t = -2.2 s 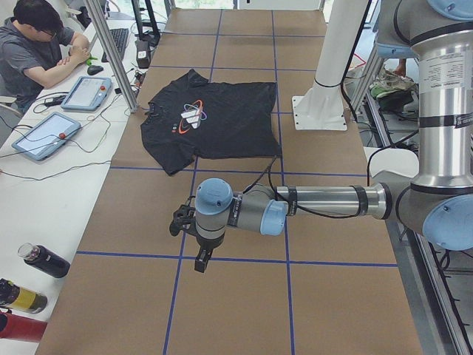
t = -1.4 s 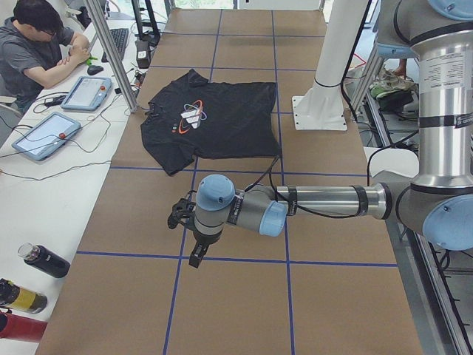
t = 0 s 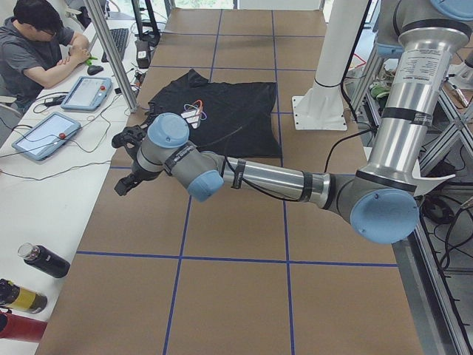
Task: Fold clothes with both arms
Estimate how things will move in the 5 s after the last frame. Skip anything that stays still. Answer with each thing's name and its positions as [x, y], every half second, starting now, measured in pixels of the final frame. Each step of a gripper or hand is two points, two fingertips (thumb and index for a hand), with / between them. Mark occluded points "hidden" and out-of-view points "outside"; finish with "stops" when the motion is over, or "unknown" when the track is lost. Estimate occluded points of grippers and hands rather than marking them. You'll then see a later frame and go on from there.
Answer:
robot's left gripper: [125, 192]/[148, 177] [131, 169]/[152, 156] [137, 166]/[158, 154] stops
robot's right gripper: outside [208, 11]/[205, 6] [196, 38]/[196, 32] [189, 59]/[191, 53] [187, 70]/[189, 64] [189, 73]/[190, 69] [189, 72]/[189, 71] [187, 70]/[187, 69] [183, 72]/[183, 72] [179, 84]/[179, 84] [181, 91]/[181, 91]

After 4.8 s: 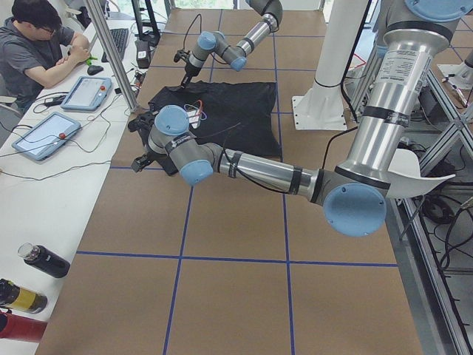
human hand on the left: [83, 50]/[89, 53] [83, 50]/[89, 53] [82, 49]/[88, 52] [65, 38]/[67, 37] [49, 26]/[47, 22] [42, 21]/[39, 15] stops
robot's left gripper: [140, 169]/[161, 156] [140, 169]/[161, 156] [143, 168]/[162, 154] [148, 158]/[160, 142] [151, 163]/[160, 147] [159, 171]/[165, 156] [163, 173]/[167, 161] [164, 175]/[168, 165] [165, 174]/[168, 166] stops
robot's right gripper: [181, 89]/[181, 89] [181, 92]/[181, 92] [177, 90]/[181, 83] [185, 65]/[189, 56] [197, 41]/[197, 33] [204, 31]/[203, 24] stops

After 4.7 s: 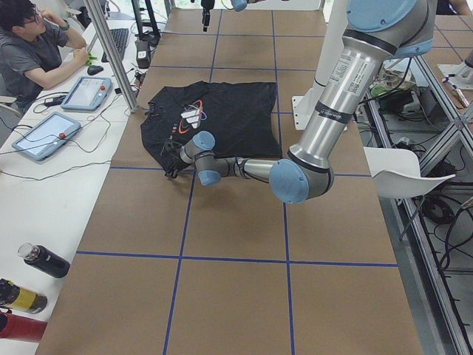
robot's left gripper: [166, 174]/[169, 168] [167, 176]/[170, 169] [169, 173]/[170, 171] [170, 169]/[170, 168] [170, 153]/[170, 153] [172, 129]/[172, 128] [177, 121]/[177, 121] [176, 120]/[176, 119] [182, 123]/[187, 110] [206, 119]/[213, 103] [233, 134]/[240, 118]
robot's right gripper: [204, 31]/[203, 23] [204, 31]/[203, 23] [204, 31]/[203, 24] [204, 31]/[203, 24] [204, 31]/[203, 24] [204, 31]/[203, 24] [204, 31]/[203, 24] [203, 31]/[203, 24] [205, 33]/[206, 27] [223, 47]/[225, 41] [249, 61]/[251, 54]

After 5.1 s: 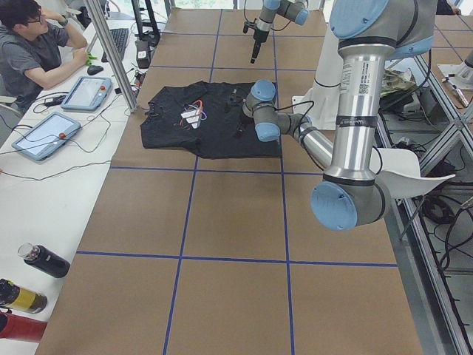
robot's left gripper: [237, 137]/[244, 122] [259, 150]/[263, 134] [274, 156]/[276, 141] [277, 157]/[278, 147] [277, 156]/[278, 149] [277, 155]/[278, 151] [277, 155]/[278, 152] [278, 154]/[278, 154] [277, 153]/[277, 152] stops
robot's right gripper: [253, 63]/[254, 56] [267, 67]/[268, 60] [268, 67]/[268, 60] [267, 67]/[268, 60] [267, 67]/[268, 60] [267, 67]/[268, 60] [267, 67]/[268, 60] [267, 68]/[268, 61] [266, 73]/[267, 65] [270, 79]/[271, 72] [274, 82]/[274, 77]

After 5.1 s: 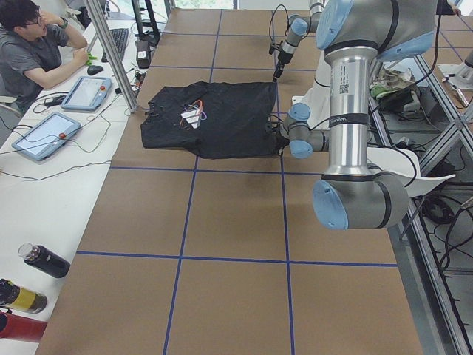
black printed T-shirt: [213, 119] [213, 119] [213, 119] [213, 118] [215, 116] [228, 113] [241, 110] [235, 111] [229, 111] [226, 110] [224, 110]
robot's left gripper: [274, 152]/[274, 152] [274, 152]/[274, 152] [274, 152]/[274, 152] [274, 149]/[274, 149] [277, 133]/[277, 133] [277, 120]/[277, 120] [298, 111]/[299, 111] [279, 108]/[279, 107] [238, 107]/[238, 107] [219, 95]/[219, 95] [199, 99]/[199, 99]
robot's right gripper: [274, 83]/[274, 78] [274, 86]/[275, 82] [274, 85]/[274, 84] [273, 82]/[273, 82] [268, 65]/[268, 65] [287, 53]/[287, 53] [308, 44]/[308, 44] [286, 42]/[286, 42] [258, 44]/[258, 44] [245, 40]/[246, 40] [230, 42]/[230, 42]

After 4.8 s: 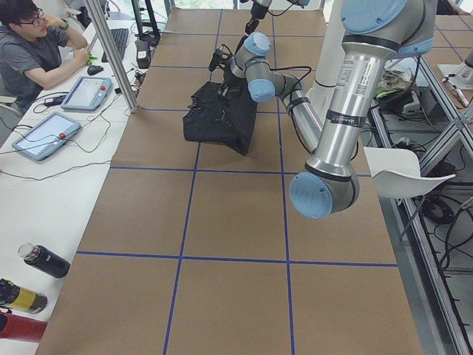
robot's left gripper: [207, 96]/[207, 96] [188, 110]/[188, 109] [179, 122]/[179, 122] [177, 132]/[177, 131] [176, 135]/[176, 135] [174, 133]/[176, 129] [186, 138]/[195, 126] [208, 149]/[218, 135] [230, 152]/[238, 138] [236, 152]/[241, 141] [237, 153]/[242, 143]
robot's right gripper: [235, 41]/[235, 41] [223, 49]/[223, 49] [215, 59]/[215, 59] [214, 61]/[214, 61] [214, 64]/[214, 64] [210, 65]/[212, 62] [209, 59]/[214, 51] stops

